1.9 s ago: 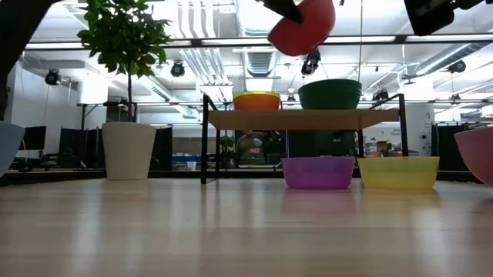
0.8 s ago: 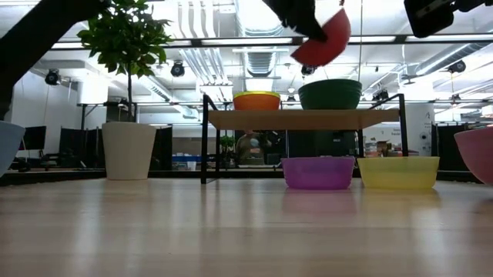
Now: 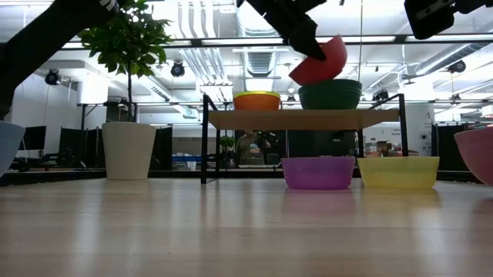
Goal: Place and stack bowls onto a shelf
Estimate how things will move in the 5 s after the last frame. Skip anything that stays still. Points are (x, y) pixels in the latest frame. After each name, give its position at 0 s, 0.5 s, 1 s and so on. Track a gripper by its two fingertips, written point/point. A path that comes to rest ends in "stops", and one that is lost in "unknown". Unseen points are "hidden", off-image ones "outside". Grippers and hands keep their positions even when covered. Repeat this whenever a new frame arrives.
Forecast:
red bowl: (320, 62) (325, 69) (327, 72) (327, 72) (327, 72) (327, 72) (327, 72) (327, 84) stops
robot's left gripper: (322, 55)/(322, 55) (321, 52)/(324, 55) (298, 23)/(301, 22) outside outside outside outside outside outside (164, 47)/(167, 34) (161, 72)/(163, 63)
robot's right gripper: outside outside outside (356, 4)/(356, 4) outside (295, 13)/(295, 13) (290, 48)/(290, 48) (295, 65)/(295, 65) (295, 47)/(295, 47) (318, 12)/(318, 12) (327, 60)/(327, 60)

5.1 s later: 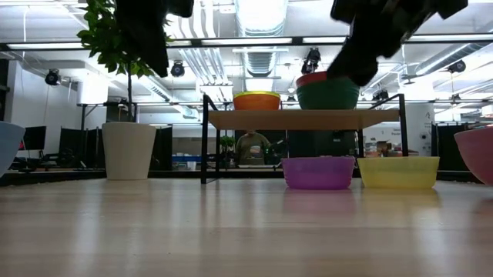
translucent purple bowl: (318, 172) (318, 172) (318, 172) (320, 171) (276, 106) (247, 48) (258, 77) (257, 88) (256, 95) stops
robot's left gripper: (164, 76)/(165, 69) (175, 75)/(176, 76) (174, 75)/(176, 77) (179, 65)/(183, 69) (198, 34)/(198, 34) (181, 1)/outside (178, 1)/outside (179, 1)/outside (179, 1)/outside (179, 1)/outside (178, 15)/(179, 9)
robot's right gripper: (327, 74)/(327, 74) (319, 115)/(319, 115) (322, 160)/(320, 157) (319, 169)/(319, 169) (271, 81)/(271, 81) (246, 33)/(246, 33) (257, 76)/(257, 76) (256, 81)/(256, 81) (256, 75)/(256, 74) (253, 43)/(253, 43) (298, 30)/(298, 30)

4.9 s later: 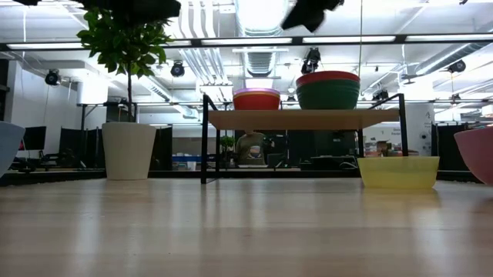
light blue bowl: (3, 148) (3, 148) (3, 148) (30, 131) (76, 101) (122, 71) (198, 93) (238, 112) (245, 117) (250, 114) (259, 114)
robot's left gripper: (178, 12)/(179, 6) (164, 42)/(163, 31) (50, 107)/(37, 100) (15, 139)/outside outside (130, 100)/(130, 100) (191, 104)/(191, 104) (214, 107)/(214, 107) (219, 110)/(219, 110) (220, 105)/(220, 105) (225, 96)/(234, 93)
robot's right gripper: (284, 27)/(284, 27) (330, 40)/(330, 40) (332, 40)/(332, 40) (331, 39)/(331, 39) (331, 40)/(331, 40) (320, 30)/(320, 30) (295, 37)/(295, 43) (267, 56)/(273, 62) (271, 90)/(279, 91) (273, 97)/(273, 97) (277, 99)/(277, 99)

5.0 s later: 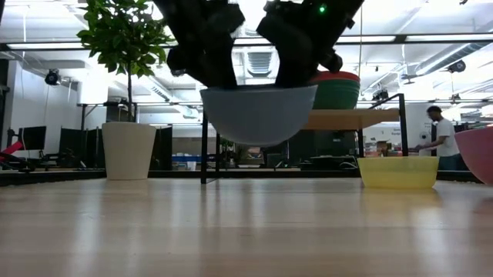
light blue bowl: (259, 114) (289, 31) (307, 32) (323, 46) (324, 68) (327, 82) stops
robot's left gripper: (225, 96)/(234, 93) (224, 35)/(229, 26) (225, 7)/outside (224, 11)/(227, 1) (223, 11)/(227, 1) (223, 11)/(227, 1) (238, 6)/outside (241, 0)/outside outside (226, 4)/outside (227, 5)/outside
robot's right gripper: (277, 99)/(277, 99) (290, 48)/(290, 48) (314, 26)/(314, 26) (332, 54)/(332, 54) (331, 72)/(332, 72) (333, 70)/(336, 72) (333, 41)/(335, 43) (335, 40)/(335, 40) (331, 50)/(331, 50) (329, 70)/(329, 70) (318, 63)/(318, 63)

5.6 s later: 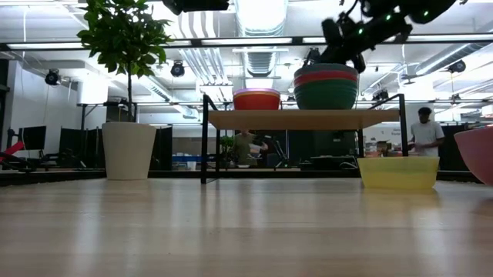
translucent yellow bowl: (398, 172) (398, 172) (398, 172) (398, 172) (398, 172) (398, 172) (382, 170) (295, 93) (256, 58) (252, 55) (254, 71)
robot's left gripper: (226, 6)/outside (226, 11)/(227, 4) (209, 14)/(211, 6) (200, 25)/(203, 19) (199, 27)/(202, 21) (199, 27)/(202, 21) (199, 27)/(202, 21) (197, 23)/(202, 19) (192, 25)/(197, 22) (187, 27)/(192, 23) (180, 28)/(185, 24)
robot's right gripper: (315, 60)/(315, 60) (308, 13)/(308, 13) (348, 54)/(348, 54) (379, 104)/(379, 104) (373, 140)/(381, 139) (373, 164)/(377, 161) (374, 170)/(374, 170) (299, 92)/(299, 92) (251, 30)/(251, 30) (259, 57)/(259, 57) (260, 77)/(260, 77)

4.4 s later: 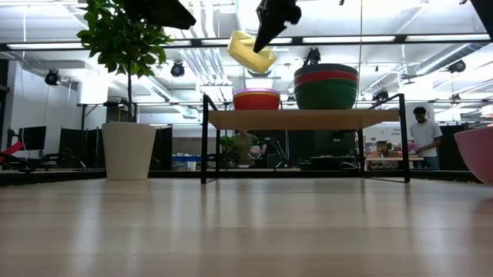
translucent yellow bowl: (251, 52) (253, 68) (256, 84) (257, 91) (257, 94) stops
pink bowl: (484, 155) (484, 155) (484, 155) (484, 155) (484, 155) (484, 155) (484, 155) (486, 155) (482, 156) (440, 125) (315, 28)
robot's right gripper: (258, 52)/(258, 52) (260, 76)/(260, 76) (263, 79)/(262, 78) (258, 63)/(258, 63) (261, 24)/(261, 27) (320, 26)/(321, 35) (448, 84)/(455, 86) (487, 117)/(491, 116) outside (444, 108)/(444, 108) outside

